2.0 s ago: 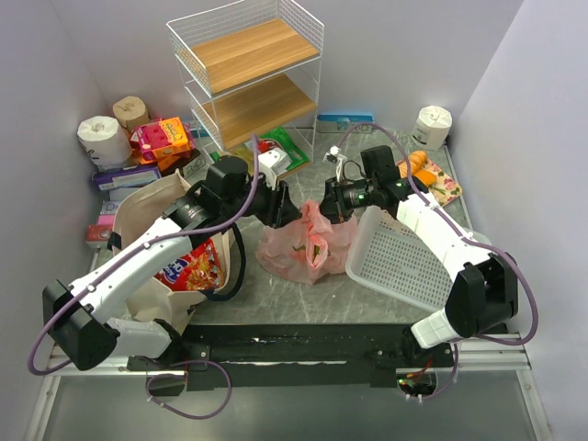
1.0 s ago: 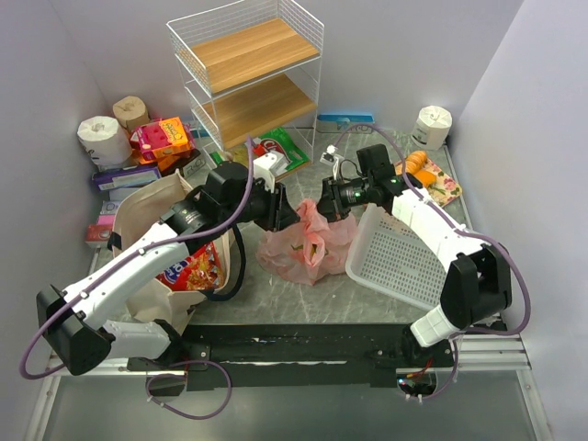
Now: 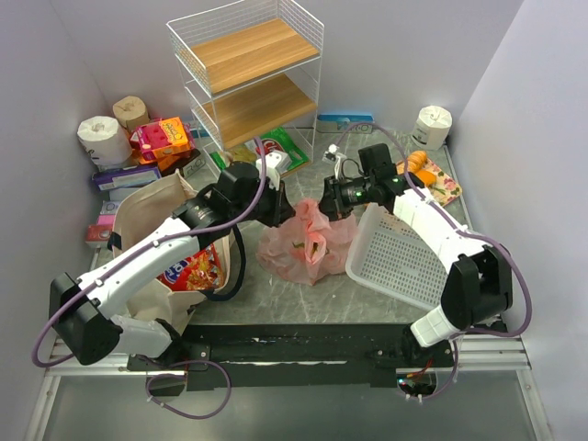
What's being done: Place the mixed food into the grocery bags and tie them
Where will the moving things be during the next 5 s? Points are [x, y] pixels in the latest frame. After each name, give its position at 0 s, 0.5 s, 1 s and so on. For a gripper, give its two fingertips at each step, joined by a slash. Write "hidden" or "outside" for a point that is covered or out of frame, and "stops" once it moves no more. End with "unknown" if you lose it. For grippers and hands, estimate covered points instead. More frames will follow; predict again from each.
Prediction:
pink plastic grocery bag: [306, 244] [317, 232] [322, 228] [328, 224] stops
robot's left gripper: [294, 212]/[294, 212] [288, 211]/[288, 211] [279, 202]/[279, 202] [245, 201]/[245, 201] [281, 189]/[301, 198] [296, 175]/[311, 192] [305, 167]/[320, 190] [318, 181]/[319, 182] [313, 186]/[313, 186] [313, 190]/[313, 190] [312, 191]/[312, 191]
robot's right gripper: [311, 220]/[311, 220] [342, 205]/[342, 205] [349, 208]/[349, 208] [382, 203]/[382, 203] [368, 205]/[368, 205] [357, 210]/[357, 210] [355, 206]/[355, 206] [355, 207]/[355, 207] [361, 207]/[365, 206] [362, 210]/[371, 207] [361, 208]/[361, 208]

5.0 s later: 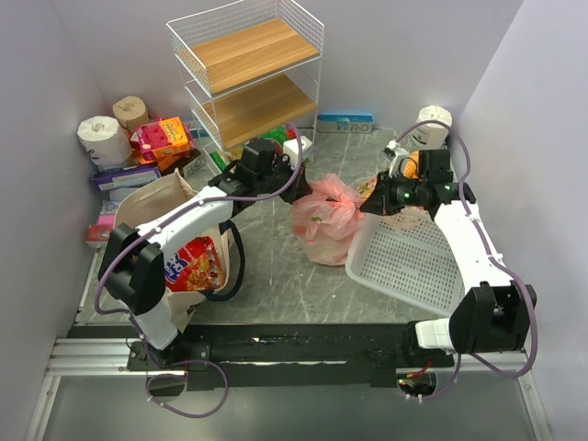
pink plastic grocery bag: [327, 220] [329, 221] [331, 221] [331, 221] [331, 221] [330, 222] [328, 225] [325, 232] stops
robot's left gripper: [312, 191]/[312, 191] [310, 192]/[310, 192] [305, 187]/[317, 198] [315, 176]/[325, 190] [321, 189]/[321, 189] [309, 189]/[309, 189] [295, 199]/[295, 199] [277, 213]/[277, 213] [272, 214]/[272, 214] [270, 217]/[270, 217] [259, 195]/[280, 202]
robot's right gripper: [361, 208]/[361, 208] [373, 209]/[373, 209] [373, 211]/[373, 211] [371, 211]/[371, 211] [371, 211]/[371, 211] [375, 210]/[375, 210] [381, 207]/[381, 207] [384, 216]/[384, 216] [389, 221]/[389, 221] [393, 224]/[393, 224] [402, 214]/[410, 215]

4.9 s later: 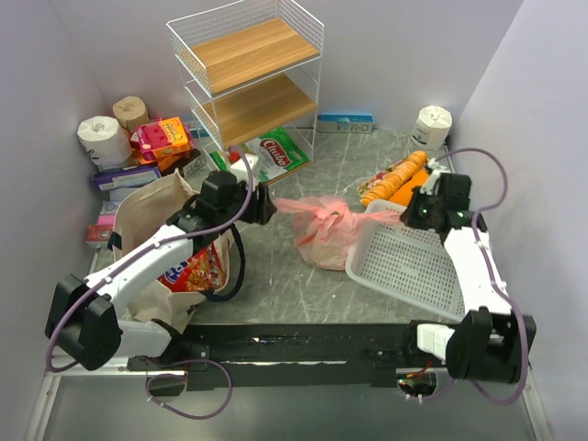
pink plastic grocery bag: [327, 232] [328, 231] [327, 236] [331, 242] [319, 177] [258, 198] [195, 221] [192, 230] [191, 237] [194, 235] [184, 238]
beige canvas tote bag: [173, 249] [173, 249] [173, 249] [173, 249] [173, 249] [173, 249] [174, 250] [177, 254] [180, 258] stops
robot's left gripper: [260, 203]/[276, 208] [296, 175]/[322, 190] [322, 208]/[343, 219] [339, 234]/[340, 235] [303, 159]/[303, 159] [161, 153]/[161, 153] [171, 222]/[171, 222] [173, 257]/[173, 257] [162, 251]/[189, 229] [160, 210]/[195, 195] [107, 229]/[142, 208]
robot's right gripper: [401, 218]/[402, 218] [391, 199]/[420, 199] [391, 199]/[420, 198] [390, 200]/[419, 199] [392, 195]/[422, 196] [392, 195]/[420, 197] [391, 195]/[418, 198] [390, 199]/[417, 201] [390, 199]/[418, 202] [391, 194]/[419, 196] [390, 192]/[418, 195]

